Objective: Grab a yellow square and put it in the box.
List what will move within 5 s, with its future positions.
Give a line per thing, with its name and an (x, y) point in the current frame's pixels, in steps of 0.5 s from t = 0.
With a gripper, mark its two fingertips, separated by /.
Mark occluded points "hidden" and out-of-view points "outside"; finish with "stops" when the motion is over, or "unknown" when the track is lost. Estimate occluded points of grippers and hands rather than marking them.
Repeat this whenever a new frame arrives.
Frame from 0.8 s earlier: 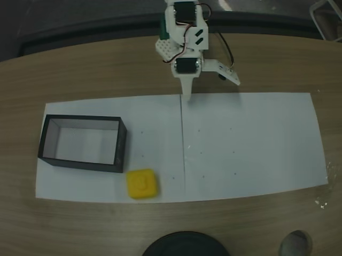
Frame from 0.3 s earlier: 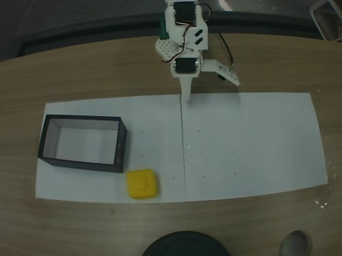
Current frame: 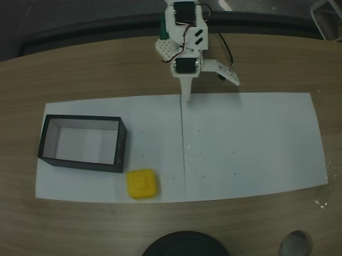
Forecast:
yellow cube: (142, 183) (142, 183) (142, 183) (142, 183) (142, 183) (142, 183) (141, 184) (106, 158) (40, 113) (63, 137) (70, 139)
white robot gripper: (186, 102)/(186, 99) (186, 86)/(185, 94) (185, 89)/(185, 100) (171, 157)/(172, 147) (149, 192)/(153, 168) (141, 201)/(147, 171) (136, 198)/(143, 172) (98, 165)/(111, 145) (28, 115)/(50, 101) (49, 143)/(67, 128) (55, 143)/(67, 133)

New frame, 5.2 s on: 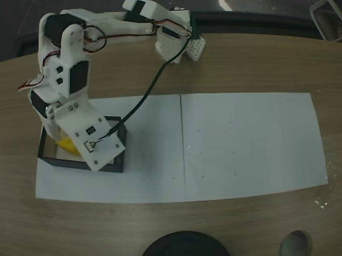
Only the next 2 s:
white robot gripper: (59, 140)/(67, 134) (206, 49)/(206, 52) (194, 42)/(194, 46) (192, 69)/(192, 70) (193, 109)/(193, 106)

